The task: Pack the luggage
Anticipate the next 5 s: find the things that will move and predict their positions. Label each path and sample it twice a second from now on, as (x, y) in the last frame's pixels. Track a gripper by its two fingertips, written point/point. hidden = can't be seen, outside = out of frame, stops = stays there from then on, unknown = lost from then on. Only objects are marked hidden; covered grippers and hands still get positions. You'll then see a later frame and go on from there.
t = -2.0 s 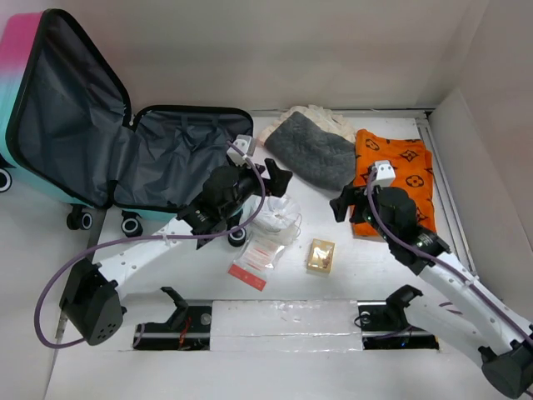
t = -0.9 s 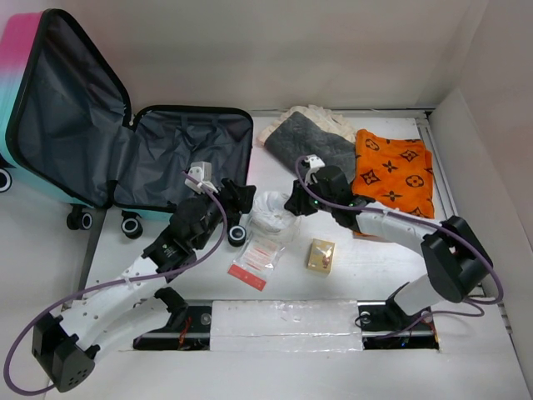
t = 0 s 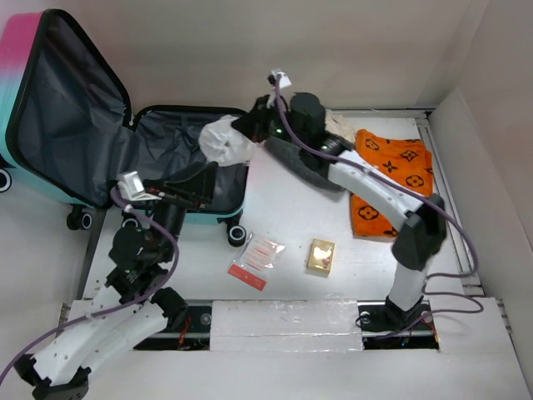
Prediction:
white face mask: (226, 141) (185, 180) stops
small gold box: (321, 256) (321, 256) (321, 256) hidden hidden hidden hidden (289, 214) hidden (197, 152) (197, 152)
robot's left gripper: (201, 161)/(217, 160) (246, 173)/(271, 174) (319, 233)/(348, 250) (308, 246)/(338, 260) (303, 250)/(335, 260) (308, 256)/(339, 265) (304, 250)/(324, 254) (290, 220)/(312, 221) (200, 153)/(226, 133) (223, 178)/(252, 166) (217, 178)/(245, 167)
robot's right gripper: (232, 123)/(233, 123) (283, 150)/(299, 149) (343, 154)/(371, 154) (340, 167)/(367, 166) (336, 172)/(362, 169) (331, 177)/(357, 173) (330, 179)/(355, 174) (329, 178)/(355, 173) (314, 190)/(338, 183) (271, 243)/(288, 234) (270, 242)/(273, 240)

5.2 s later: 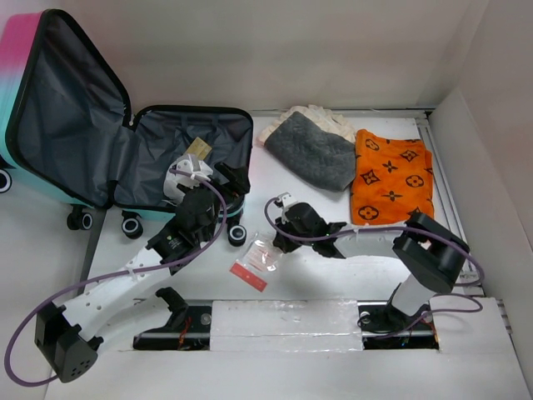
clear packet with red strip: (257, 262) (246, 221) (195, 171) (207, 182) stops
grey and cream cloth: (310, 147) (310, 147) (310, 147) (310, 147) (310, 146) (310, 145) (311, 143) (288, 126) (239, 123) (210, 138) (198, 143)
robot's left gripper: (217, 178)/(245, 167) (214, 174)/(240, 164) (196, 167)/(218, 157) (267, 173)/(294, 165) (292, 185)/(315, 172) (295, 174)/(308, 160) (300, 161)/(301, 160) (295, 84)/(297, 83) (214, 110)/(216, 109) (159, 140)/(161, 138) (146, 160)/(147, 158)
robot's right gripper: (274, 242)/(274, 242) (271, 192)/(271, 192) (220, 140)/(237, 135) (313, 155)/(331, 152) (329, 177)/(347, 175) (338, 181)/(357, 178) (345, 183)/(364, 179) (345, 180)/(363, 176) (339, 184)/(356, 177) (334, 187)/(350, 180) (328, 191)/(345, 182)

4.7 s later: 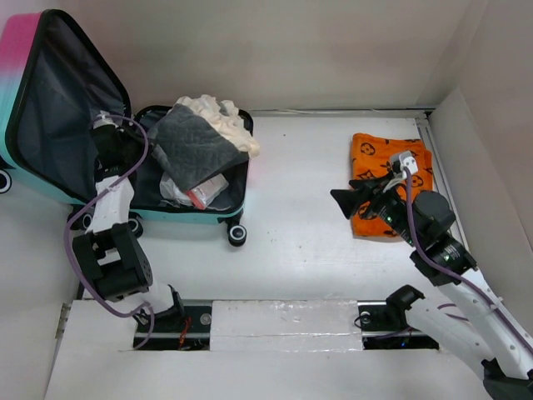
grey and cream cloth: (202, 140) (195, 144) (192, 145) (192, 145) (192, 145) (192, 145) (192, 146) (190, 148) (186, 150) stops
orange patterned towel: (393, 186) (393, 186) (393, 186) (393, 186) (391, 186) (370, 184) (276, 126) (222, 135) (200, 144) (194, 145) (194, 144)
robot's left gripper: (153, 143)/(154, 141) (138, 170)/(149, 155) (221, 128)/(243, 122) (336, 196)/(357, 200) (357, 183)/(373, 185) (350, 184)/(352, 184) (258, 94)/(261, 94) (190, 131)/(192, 130) (152, 145)/(154, 144) (144, 163)/(162, 147) (224, 132)/(239, 126)
robot's right gripper: (332, 189)/(349, 180) (326, 194)/(344, 184) (339, 182)/(357, 177) (374, 163)/(394, 161) (367, 169)/(387, 167) (368, 172)/(387, 168) (362, 177)/(382, 173) (362, 182)/(380, 175) (355, 187)/(374, 179) (329, 193)/(346, 185) (325, 191)/(333, 187)

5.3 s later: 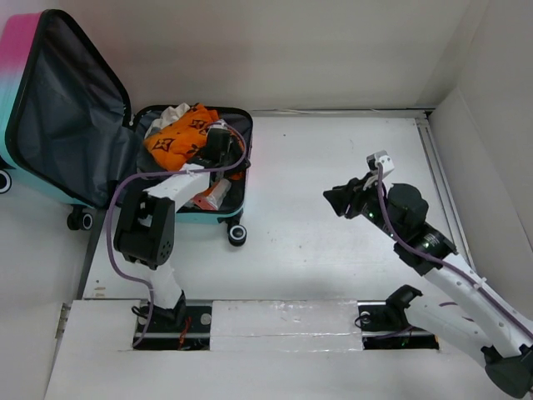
pink and teal suitcase: (117, 133) (113, 136) (112, 137) (112, 136) (112, 136) (112, 136) (112, 136) (111, 137) (113, 134) (145, 135) (197, 140)
clear packet with red strip: (211, 191) hidden (205, 194) (204, 193) (204, 193) (204, 193) (204, 193) (204, 193) (204, 193) (219, 189) (246, 182)
orange patterned towel: (194, 143) (190, 147) (190, 150) (190, 151) (190, 152) (190, 152) (190, 152) (190, 152) (190, 152) (205, 151) (231, 149)
robot's left gripper: (239, 168)/(248, 164) (220, 176)/(230, 168) (224, 169)/(237, 159) (205, 150)/(219, 140) (177, 167)/(192, 154) (96, 184)/(115, 155) (43, 199)/(59, 168) (39, 185)/(51, 167) (30, 184)/(32, 180) (162, 170)/(166, 169) (227, 205)/(262, 216)
robot's right gripper: (324, 191)/(332, 188) (309, 196)/(312, 195) (287, 195)/(301, 189) (242, 189)/(258, 184) (242, 190)/(258, 185) (276, 206)/(294, 194) (275, 223)/(291, 209) (275, 223)/(291, 210) (275, 223)/(291, 210) (271, 227)/(288, 215) (292, 208)/(311, 198)

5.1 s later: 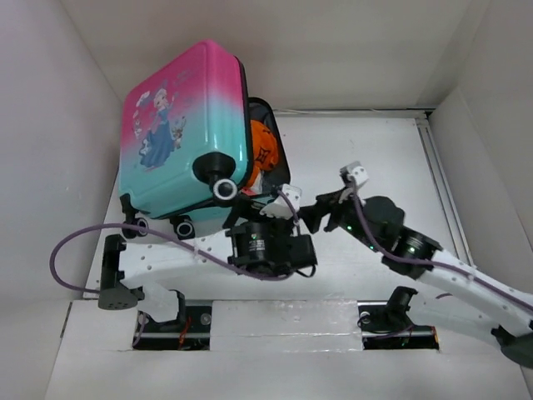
pink and teal suitcase: (202, 140) (215, 154) (216, 153) (216, 153) (218, 153) (233, 154) (266, 163) (283, 167) (288, 168) stops
robot's left gripper: (234, 205)/(270, 216) (216, 156)/(251, 146) (237, 86)/(270, 70) (117, 155)/(127, 140) (138, 197)/(142, 187) (150, 184)/(155, 176) (208, 209)/(214, 203) (211, 223)/(241, 212) (202, 142)/(222, 127) (191, 134)/(203, 121) (191, 177)/(201, 164)
robot's right gripper: (296, 206)/(315, 196) (304, 184)/(304, 184) (308, 156)/(308, 156) (309, 149)/(309, 149) (294, 152)/(294, 152) (289, 149)/(289, 149) (355, 165)/(355, 165) (353, 96)/(372, 98) (360, 153)/(360, 153) (355, 193)/(355, 193) (350, 165)/(350, 165)

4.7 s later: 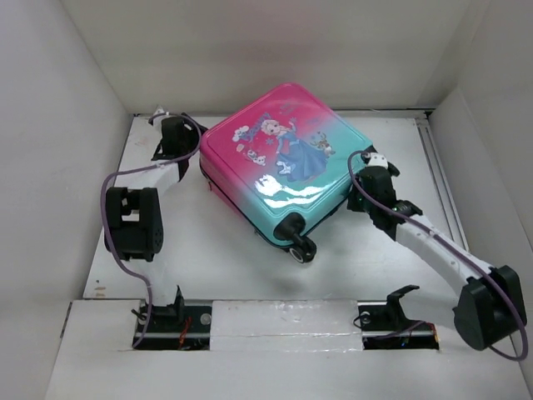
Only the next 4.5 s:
pink and teal suitcase: (288, 168) (290, 166) (294, 173) (297, 178) (297, 178) (281, 168) (279, 165) (277, 164) (273, 159) (268, 154)
robot's left gripper: (196, 144)/(208, 131) (198, 194)/(209, 182) (255, 245)/(272, 242) (268, 251)/(270, 251) (274, 252)/(284, 253) (269, 223)/(279, 222) (239, 221)/(265, 213) (174, 192)/(188, 170) (210, 204)/(214, 200) (223, 225)/(229, 223)
robot's right gripper: (349, 196)/(349, 196) (352, 147)/(352, 147) (285, 89)/(300, 86) (358, 159)/(358, 159) (370, 192)/(370, 192) (347, 173)/(347, 173) (341, 215)/(347, 215) (339, 214)/(346, 214) (345, 216)/(350, 216) (321, 213)/(328, 211)

